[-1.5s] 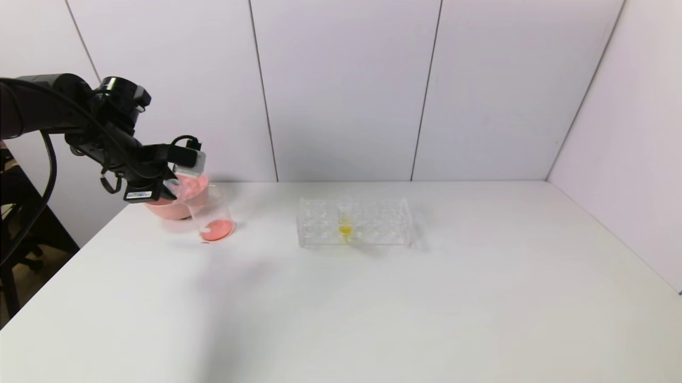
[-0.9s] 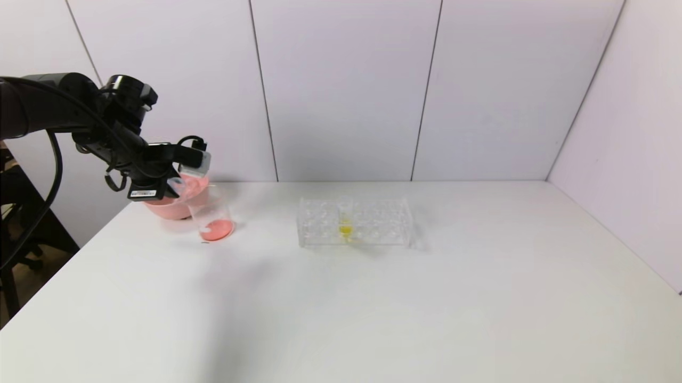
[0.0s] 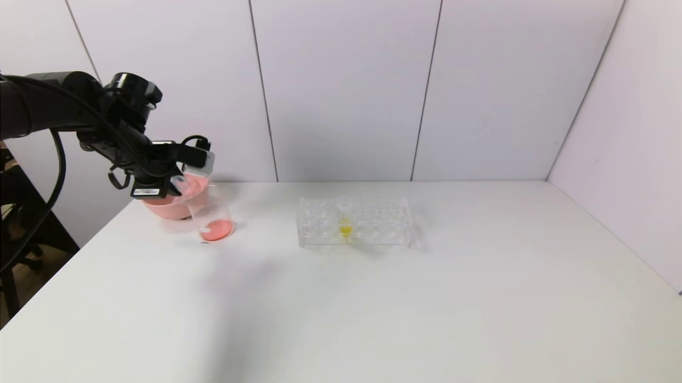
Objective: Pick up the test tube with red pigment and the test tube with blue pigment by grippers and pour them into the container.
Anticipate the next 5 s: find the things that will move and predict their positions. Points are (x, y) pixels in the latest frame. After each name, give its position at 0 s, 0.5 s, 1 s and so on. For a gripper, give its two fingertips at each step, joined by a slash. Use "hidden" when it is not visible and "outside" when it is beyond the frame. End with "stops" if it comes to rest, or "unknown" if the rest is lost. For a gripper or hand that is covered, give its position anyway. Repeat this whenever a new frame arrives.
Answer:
clear test tube for blue pigment: (178, 180) (178, 179) (179, 179) (180, 179) (181, 179) (182, 178) (184, 176) (187, 175) stops

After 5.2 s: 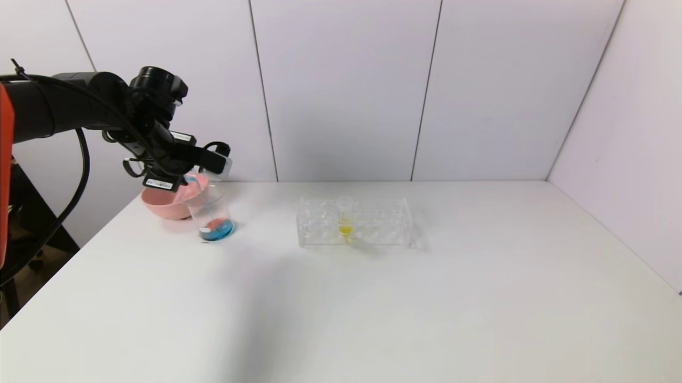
clear test tube for blue pigment: (191, 172) (191, 170) (194, 163) (198, 156) (191, 136) (180, 136) (169, 135) (166, 148) (169, 167) (170, 179) (171, 187)
robot's left gripper: (189, 170)/(185, 180) (187, 168)/(183, 178) (188, 166)/(184, 176) (191, 161)/(189, 172) (191, 129)/(197, 138) (163, 99)/(175, 103) (156, 100)/(169, 101) (160, 133)/(172, 133) (164, 151)/(175, 151) (162, 158)/(176, 158) (148, 157)/(189, 156)

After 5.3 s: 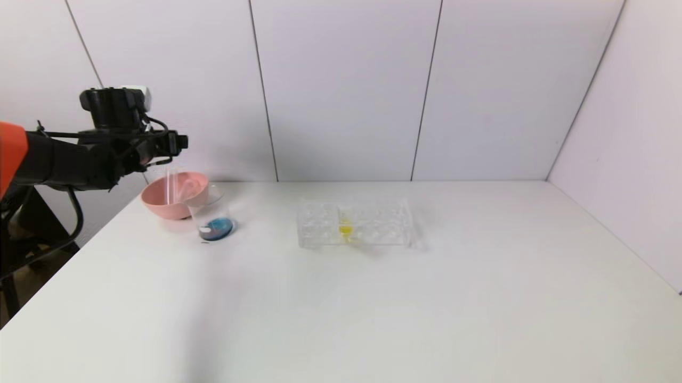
robot's left gripper: (134, 138)/(183, 137) (75, 50)/(147, 61) outside outside outside outside outside outside outside outside outside

